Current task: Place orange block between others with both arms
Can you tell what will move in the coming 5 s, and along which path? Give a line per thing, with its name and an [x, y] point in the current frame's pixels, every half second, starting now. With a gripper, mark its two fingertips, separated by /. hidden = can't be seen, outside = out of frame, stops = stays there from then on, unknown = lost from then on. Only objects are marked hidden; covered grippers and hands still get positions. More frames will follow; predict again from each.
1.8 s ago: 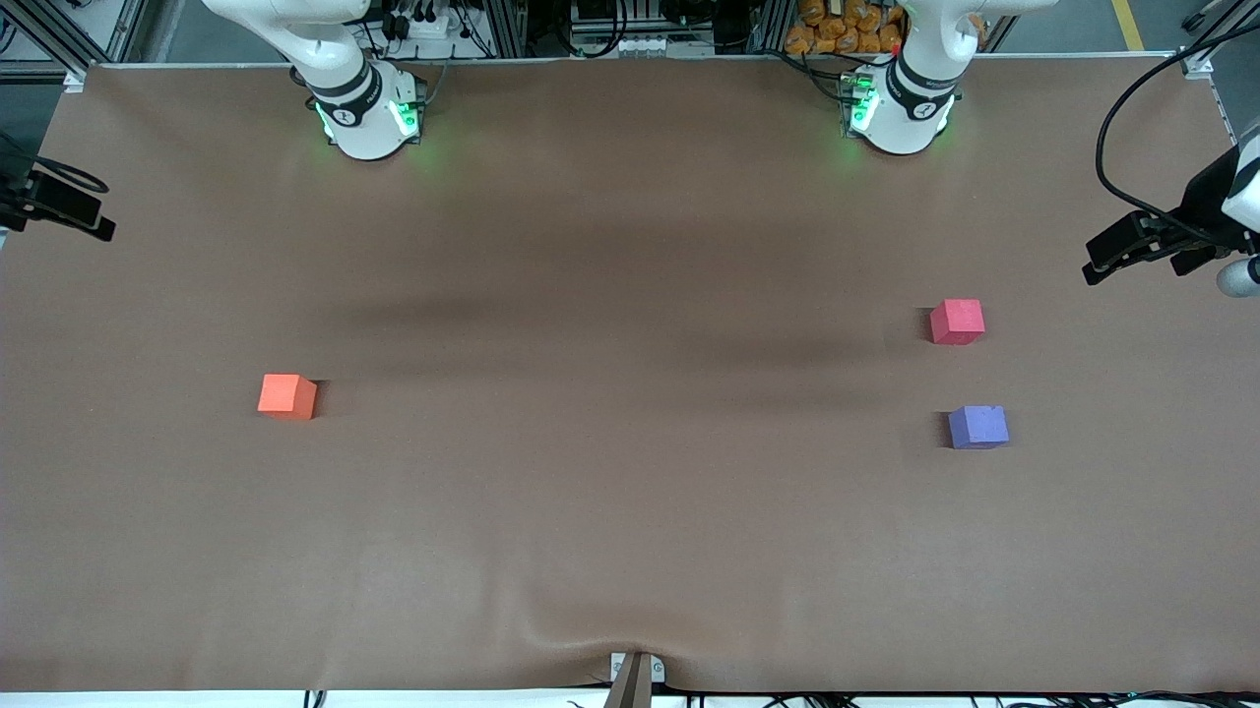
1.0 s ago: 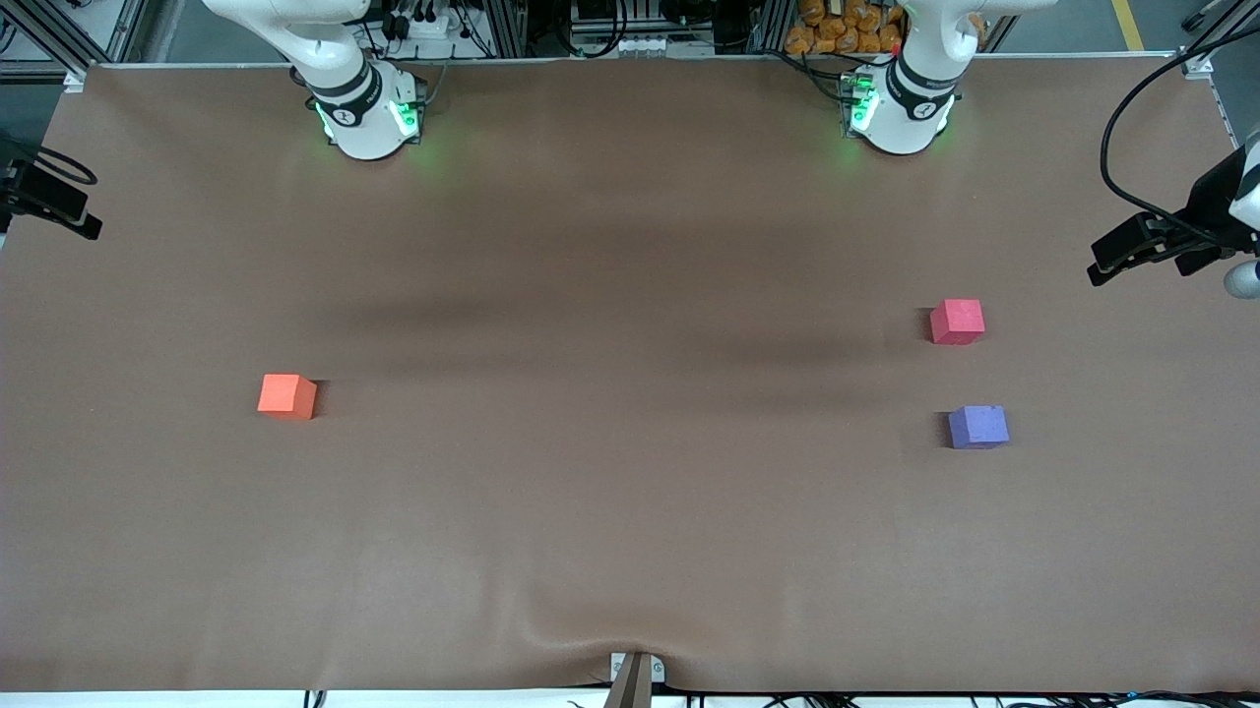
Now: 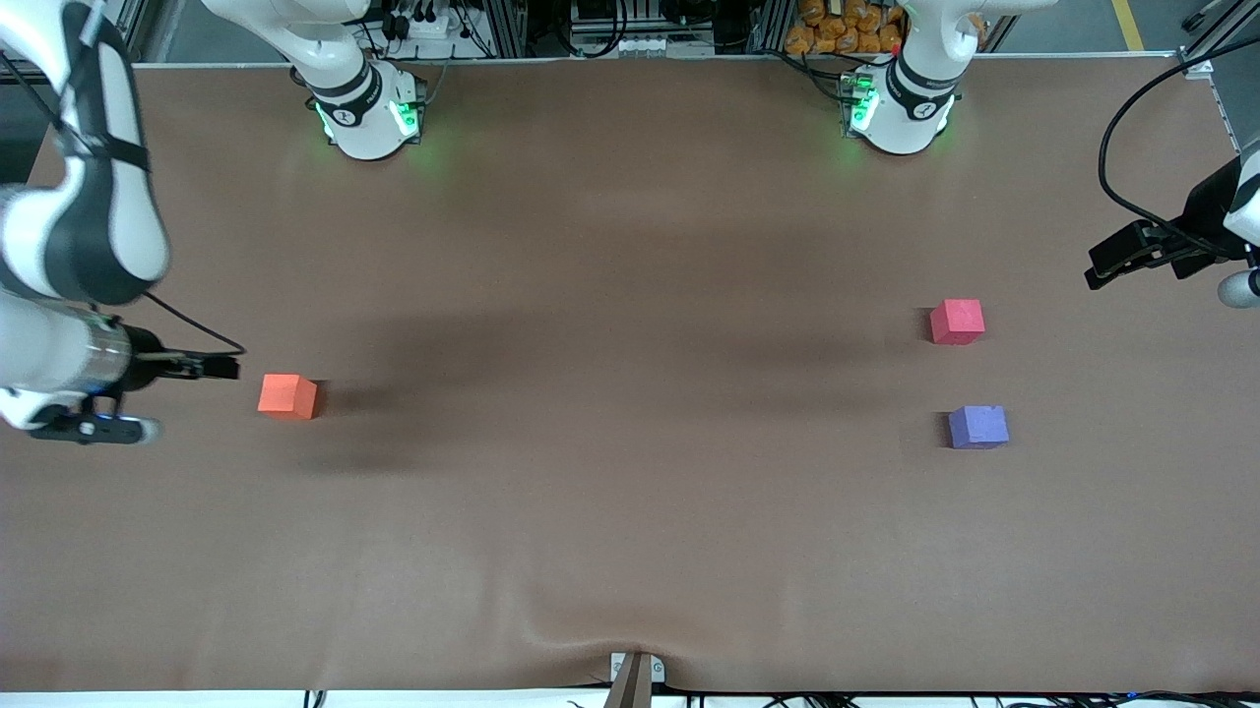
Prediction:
orange block: [287, 397] [287, 397] [287, 397] [287, 397] [287, 397] [287, 398] [288, 414] [413, 423] [545, 397] [595, 379] [606, 372]
robot's left gripper: [1093, 283]/[1172, 272] [1097, 282]/[1176, 270] [1093, 285]/[1171, 273] [1091, 285]/[1169, 273] [1089, 286]/[1167, 275] [1089, 286]/[1167, 275] [1089, 286]/[1167, 275] [1087, 287]/[1165, 276] [1082, 291]/[1160, 279] [1071, 296]/[1147, 285] [1066, 296]/[1142, 286]
robot's right gripper: [172, 368]/[236, 371] [230, 370]/[285, 371] [239, 389]/[291, 385] [252, 392]/[301, 390] [259, 399]/[308, 397] [274, 400]/[304, 398] [269, 419]/[300, 415] [397, 435]/[428, 425] [534, 401]/[565, 396] [592, 367]/[623, 367] [592, 371]/[622, 371]

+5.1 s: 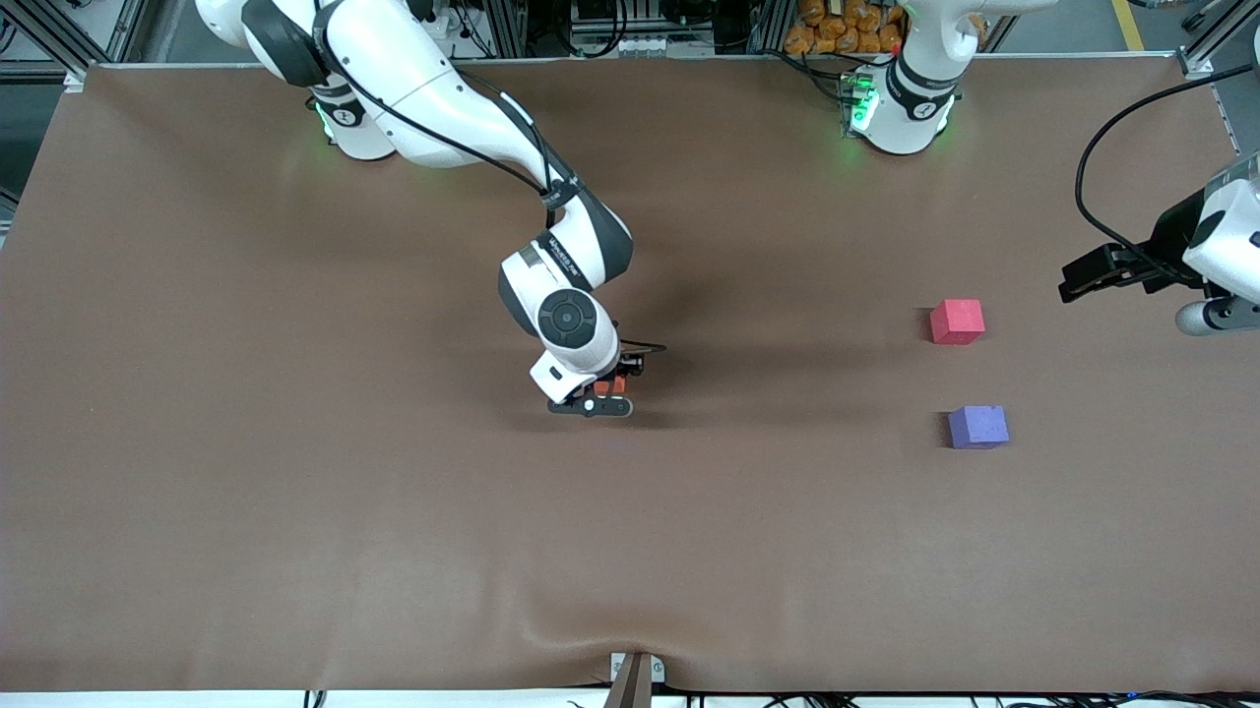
robot's left gripper: [1066, 296]/[1142, 286] [1062, 297]/[1138, 288] [1040, 305]/[1114, 298] [947, 330]/[1019, 323] [843, 355]/[911, 346] [738, 368]/[802, 356] [639, 373]/[698, 365] [591, 369]/[645, 370] [579, 364]/[633, 365] stops
robot's right gripper: [592, 371]/[622, 372] [576, 377]/[628, 379] [446, 383]/[504, 391] [262, 372]/[317, 373] [144, 330]/[206, 326] [62, 280]/[137, 274] [20, 257]/[105, 248] [17, 255]/[102, 246] [24, 255]/[109, 246] stops

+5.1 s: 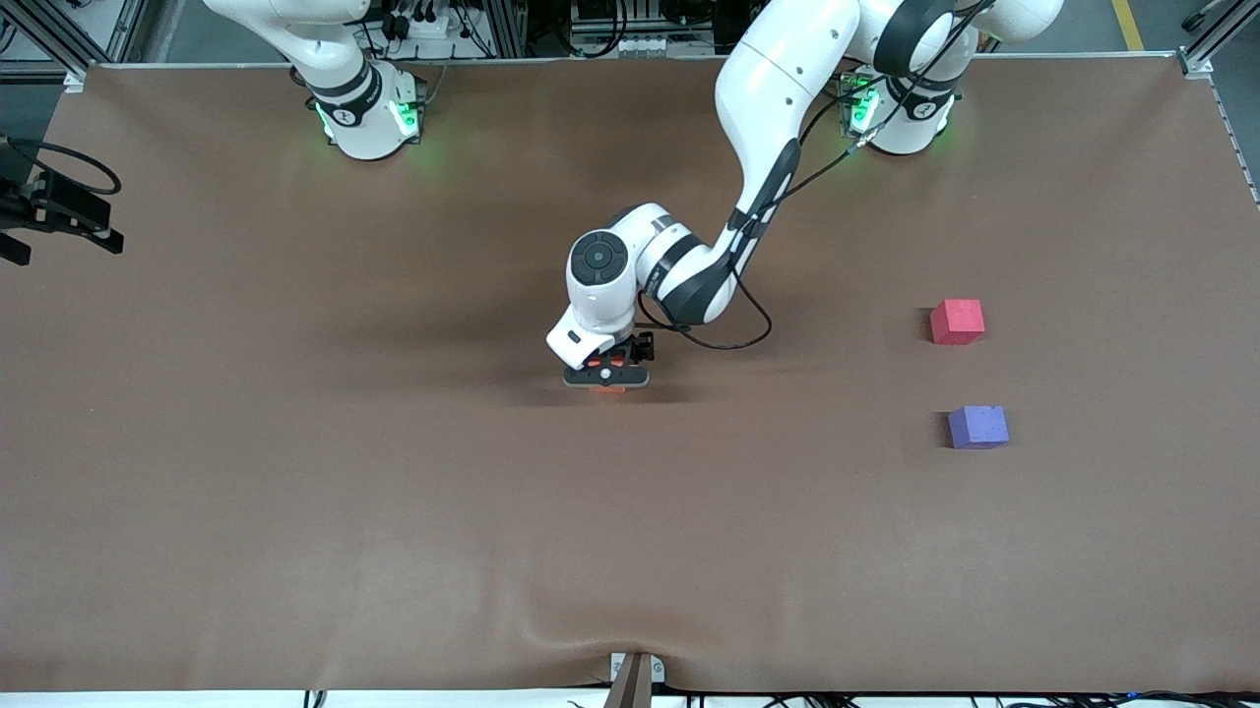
orange block: [606, 368] [628, 377] [672, 394] [755, 400] [856, 405] [941, 392] [967, 377] stops
robot's left gripper: [585, 362]/[633, 362] [600, 370]/[630, 369] [658, 391]/[690, 386] [735, 404]/[769, 399] [836, 400]/[869, 395] [923, 387]/[956, 382] [952, 374]/[984, 370] [964, 368]/[996, 365] [962, 365]/[993, 363] stops
robot's right gripper: [33, 257]/[118, 246] [45, 243]/[128, 233] [91, 236]/[173, 228] [64, 200]/[149, 197] [67, 202]/[152, 199] [55, 183]/[139, 185] [20, 175]/[98, 184] [27, 178]/[104, 186] [29, 174]/[106, 183] [14, 172]/[89, 183] [14, 174]/[89, 185]

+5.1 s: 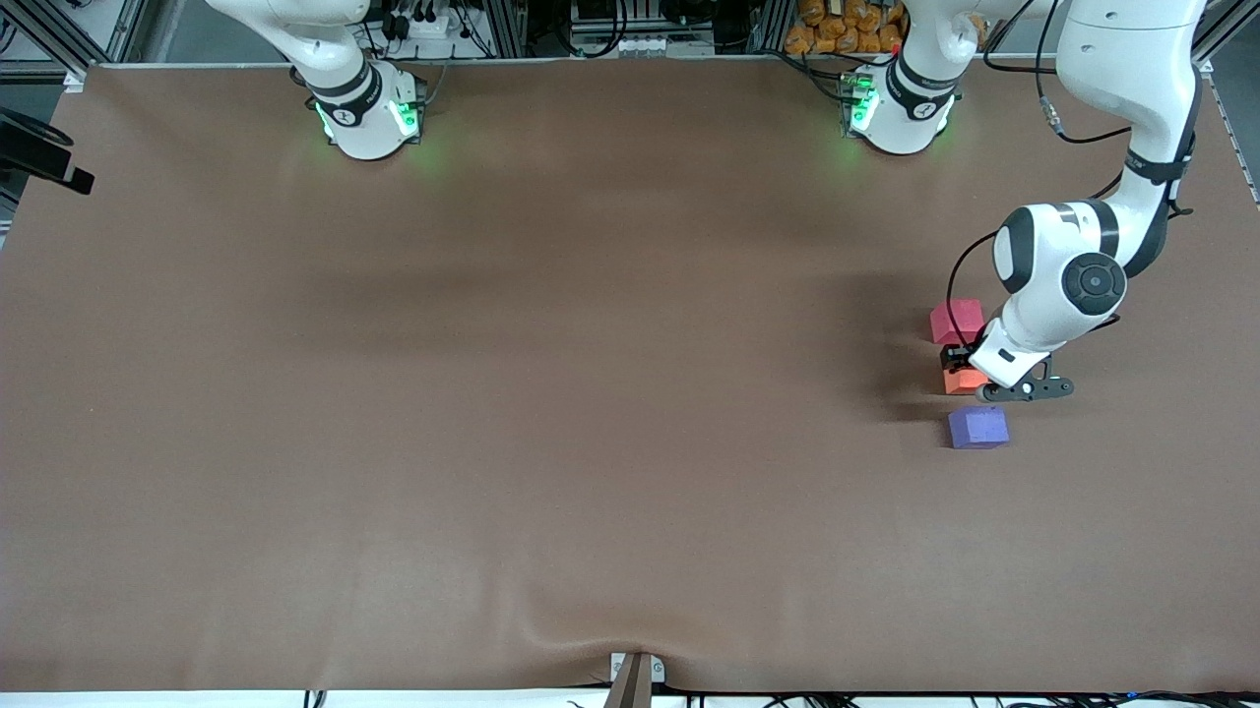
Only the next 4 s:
robot's left gripper: [953, 369]/[984, 366] [951, 370]/[981, 368] [944, 375]/[997, 370] [994, 379]/[1056, 374] [1044, 393]/[1117, 387] [1057, 383]/[1131, 378] [1088, 333]/[1166, 329] [1090, 284]/[1171, 282] [1106, 283]/[1191, 280]
robot's right gripper: [14, 174]/[89, 185] [15, 177]/[90, 188] [10, 182]/[86, 193] [10, 181]/[87, 192] [12, 179]/[88, 190] [16, 174]/[92, 184] outside/[78, 181] outside/[59, 180] outside/[75, 181]

